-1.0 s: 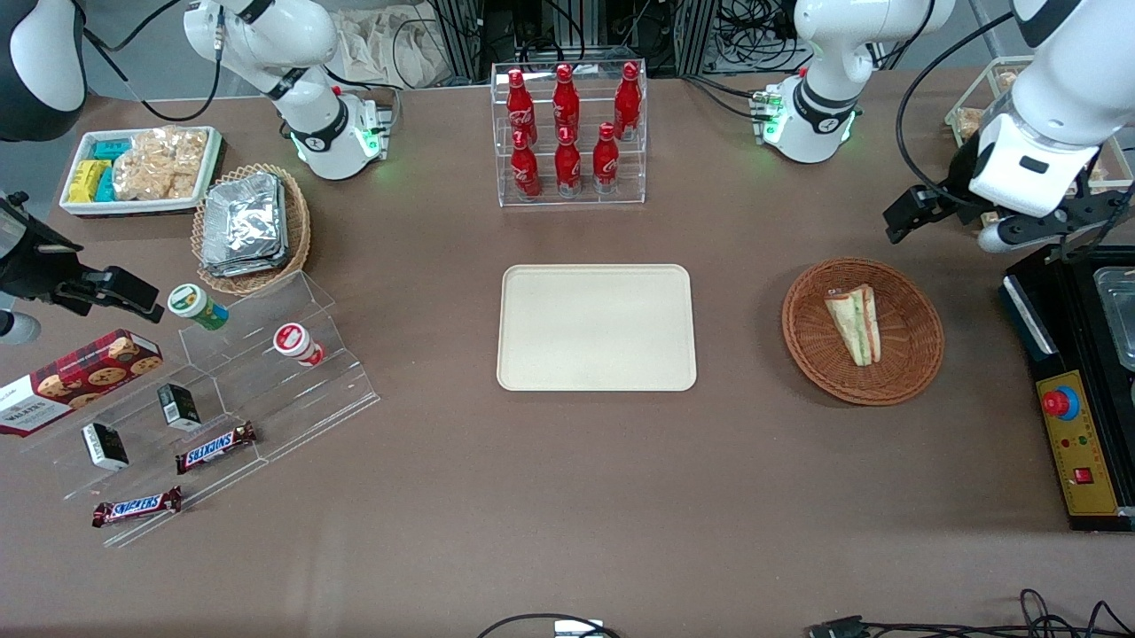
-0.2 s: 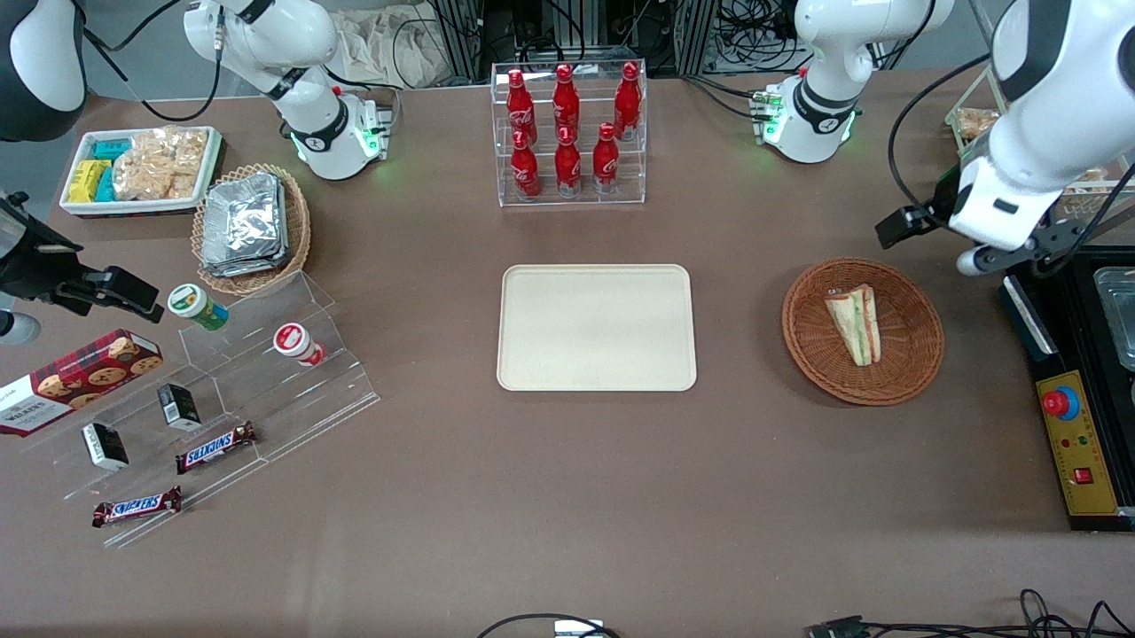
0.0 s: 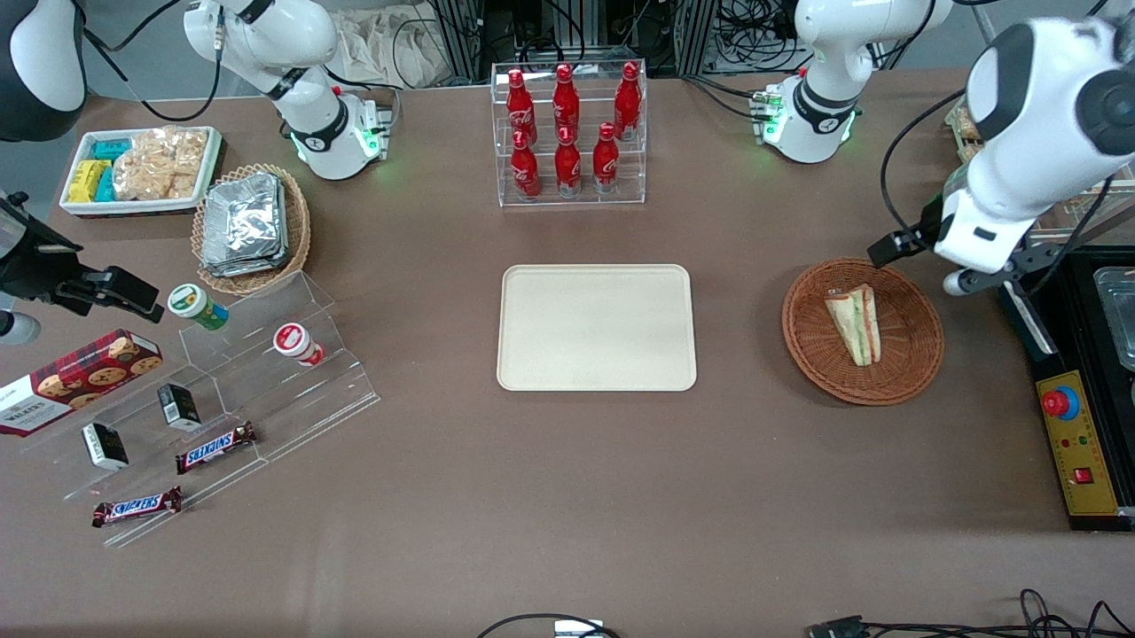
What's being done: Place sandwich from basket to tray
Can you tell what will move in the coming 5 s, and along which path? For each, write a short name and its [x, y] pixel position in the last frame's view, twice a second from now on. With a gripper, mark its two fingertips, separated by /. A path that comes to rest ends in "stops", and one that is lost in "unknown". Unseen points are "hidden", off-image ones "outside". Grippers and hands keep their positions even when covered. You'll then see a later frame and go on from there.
wrapped sandwich: [855, 324] [855, 324] [855, 324] [855, 324] [875, 307] [902, 285] [916, 270] [768, 289] hidden hidden hidden
gripper: [877, 263]/[931, 243] [848, 296]/[894, 279] [845, 322]/[886, 306] [840, 324]/[878, 309] [851, 319]/[863, 315] [899, 275]/[910, 271] [918, 265]/[928, 262] [739, 284]/[750, 280] [684, 312]/[694, 309] [669, 321]/[677, 320] [653, 318]/[665, 318]

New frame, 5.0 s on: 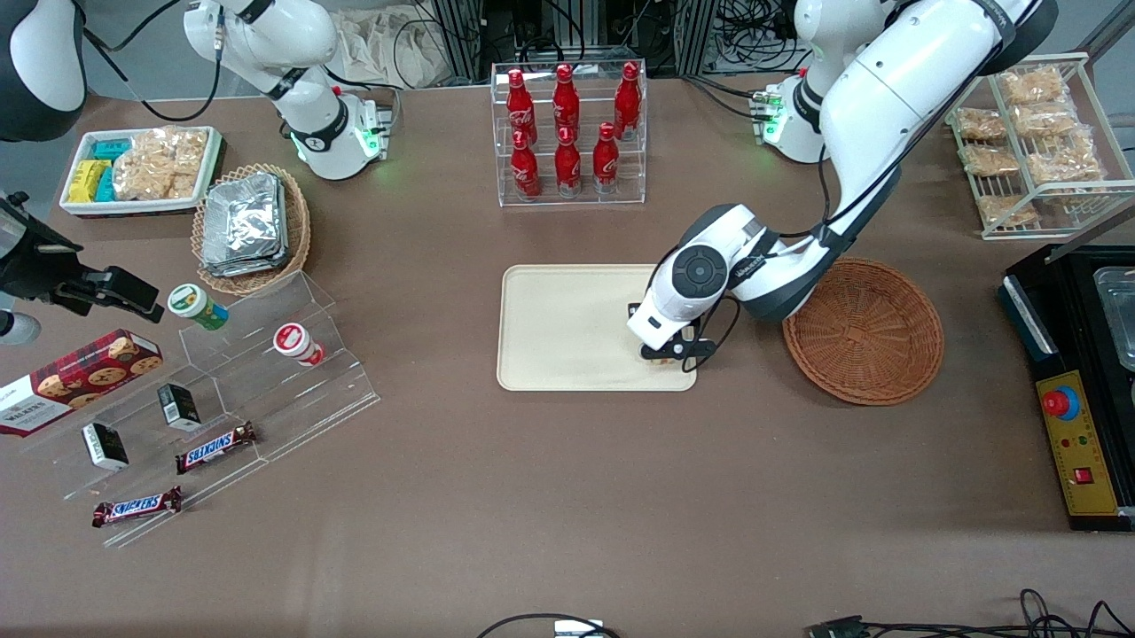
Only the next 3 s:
gripper: [654, 318]/[664, 318] [646, 321]/[688, 316] [665, 314]/[716, 302] [727, 282]/[788, 268] [890, 245]/[957, 234] [959, 233]/[1025, 220] [957, 235]/[1025, 223]

